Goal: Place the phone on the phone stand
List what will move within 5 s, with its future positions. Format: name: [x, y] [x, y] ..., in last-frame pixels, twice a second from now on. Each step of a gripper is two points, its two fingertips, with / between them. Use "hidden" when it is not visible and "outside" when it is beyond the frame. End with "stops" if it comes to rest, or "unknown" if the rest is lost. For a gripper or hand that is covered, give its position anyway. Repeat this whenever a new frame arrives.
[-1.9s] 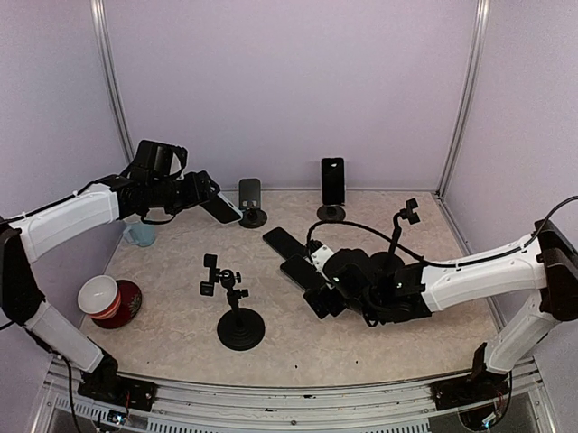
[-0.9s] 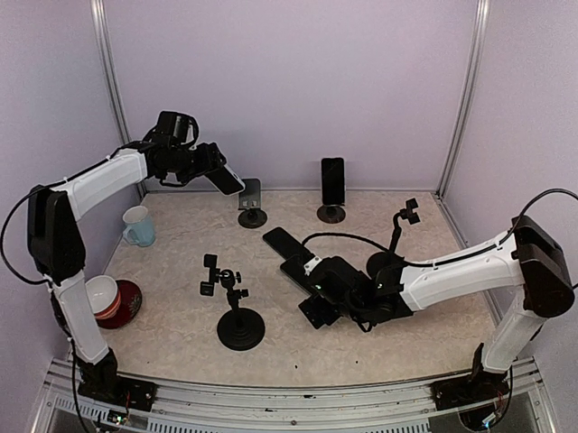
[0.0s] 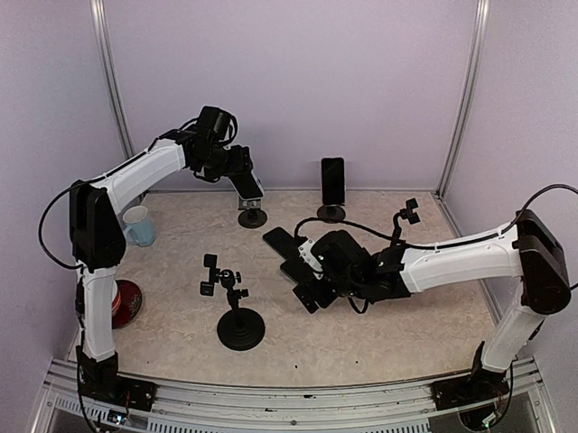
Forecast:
black phone with light edges: [245, 181] [252, 187] [259, 193] [264, 198] [265, 200] [263, 199] [262, 196] [261, 194] [261, 194] [256, 191] [251, 188]
robot's left gripper: [226, 172]/[251, 167] [229, 171]/[254, 170] [237, 179]/[259, 178] [246, 184]/[267, 182] [246, 181]/[266, 177] [244, 177]/[266, 173] [244, 170]/[269, 163] [243, 168]/[266, 161] [243, 168]/[264, 161] [236, 166]/[255, 158] [228, 162]/[249, 155]
robot's right gripper: [297, 292]/[326, 266] [275, 216]/[300, 196] [269, 217]/[289, 200] [273, 211]/[283, 201] [272, 209]/[274, 207] [269, 208]/[272, 206] [267, 209]/[270, 207] [268, 209]/[270, 207] [266, 209]/[269, 207] [253, 218]/[278, 201] [269, 235]/[296, 217]

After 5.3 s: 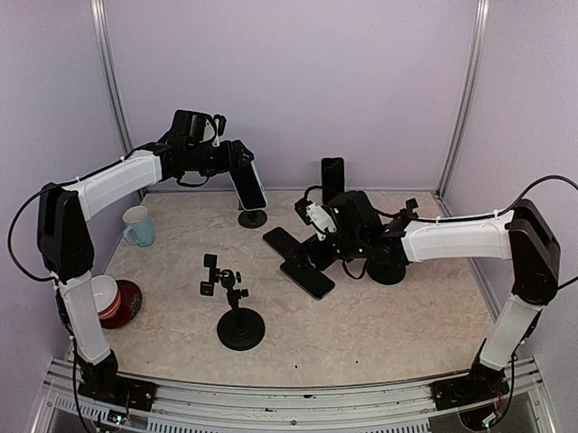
robot's right gripper: [287, 258]/[314, 240] [305, 293]/[330, 274] [306, 298]/[329, 279] stops

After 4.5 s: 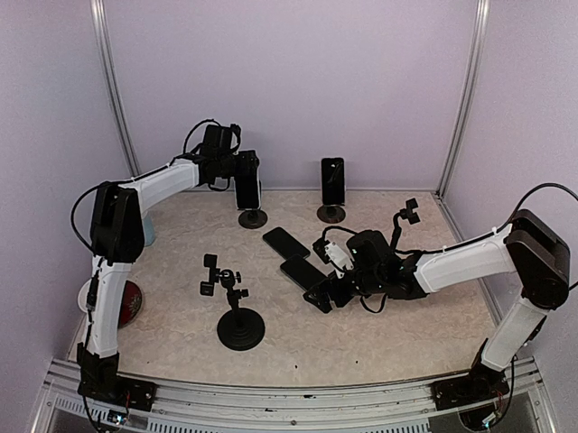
robot's left gripper: [236, 166]/[258, 164] [236, 166]/[258, 163] [237, 166]/[258, 163] [238, 167]/[259, 163] [242, 167]/[266, 166] [243, 170]/[269, 170] [245, 173]/[273, 173] [230, 172]/[260, 170] [208, 177]/[242, 174] [191, 178]/[226, 174] [160, 175]/[197, 170]
robot's right gripper: [304, 298]/[328, 279] [304, 298]/[329, 279] [304, 298]/[329, 279] [305, 298]/[329, 280] [305, 298]/[329, 280] [307, 301]/[331, 282] [307, 301]/[331, 282] [306, 300]/[330, 281] [308, 288]/[334, 269] [287, 292]/[310, 266] [277, 307]/[295, 274]

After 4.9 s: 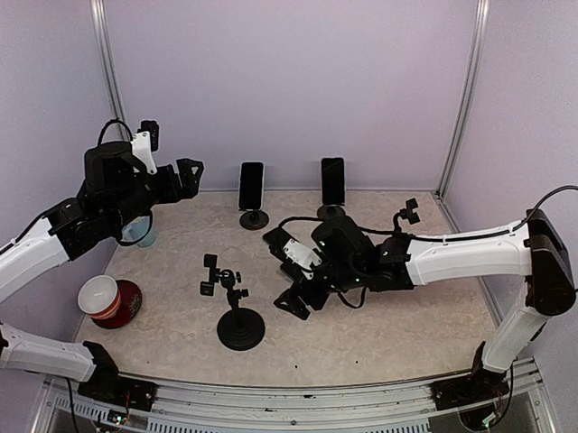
black clamp stand with round base: [234, 309] [234, 309] [234, 309] [234, 309] [234, 309] [235, 310] [236, 311] [239, 313] [243, 314] [246, 316] [242, 321]
robot's left gripper: [165, 172]/[202, 166] [153, 184]/[190, 179] [137, 200]/[173, 196] [162, 219]/[193, 228] [173, 228]/[200, 235] stops
robot's right gripper: [276, 305]/[296, 274] [259, 279]/[279, 245] [260, 286]/[284, 256] [234, 307]/[262, 277] [220, 304]/[251, 275] [195, 293]/[236, 268] [203, 279]/[248, 258] [207, 292]/[251, 270] [217, 293]/[262, 272] [231, 297]/[262, 283] [232, 302]/[265, 288]

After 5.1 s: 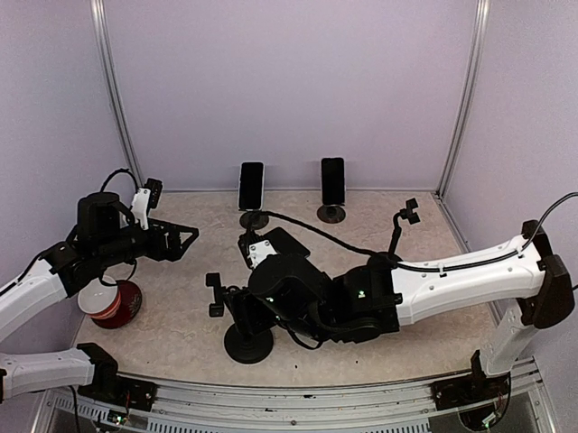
black clamp stand with round base: [240, 324] [237, 327] hidden hidden hidden [241, 325] [259, 301] [259, 310] [263, 321] [270, 325] [274, 327]
robot's left gripper: [169, 226]/[197, 232] [168, 225]/[196, 231] [166, 223]/[194, 229] [162, 219]/[189, 225] [161, 217]/[188, 224] [161, 217]/[188, 224] [163, 217]/[189, 225] [192, 228]/[206, 249] [219, 256]/[221, 285] [228, 272]/[228, 297] [236, 287]/[234, 311]
robot's right gripper: [225, 300]/[259, 286] [211, 300]/[250, 288] [181, 314]/[222, 306] [178, 309]/[217, 308] [200, 304]/[213, 304] [210, 301]/[221, 297] [238, 277]/[245, 270] [253, 278]/[256, 270] [259, 293]/[260, 286] [273, 304]/[273, 296] [280, 306]/[280, 294]

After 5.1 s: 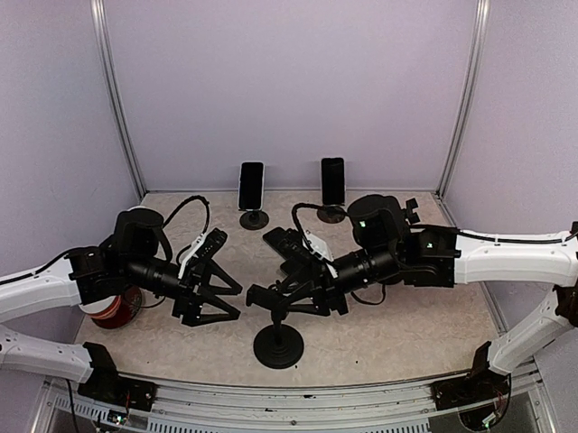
black clamp stand with round base: [275, 327] [277, 328] [277, 328] [277, 328] [266, 311] [247, 280] [227, 258] [217, 252] [208, 247] stops
robot's left gripper: [241, 291]/[238, 315] [252, 278]/[250, 306] [258, 288]/[253, 315] [261, 295]/[258, 310] [260, 295]/[259, 303] [234, 249]/[237, 255] [201, 202]/[206, 205] [195, 207]/[201, 208] [192, 206]/[200, 207] [181, 188]/[203, 189] [160, 187]/[185, 185]
robot's right gripper: [280, 306]/[280, 290] [282, 306]/[282, 282] [300, 293]/[299, 256] [302, 299]/[300, 262] [303, 304]/[301, 266] [298, 289]/[309, 248] [298, 288]/[318, 251] [293, 296]/[314, 261] [289, 286]/[313, 255] [296, 272]/[321, 247] [293, 277]/[318, 255]

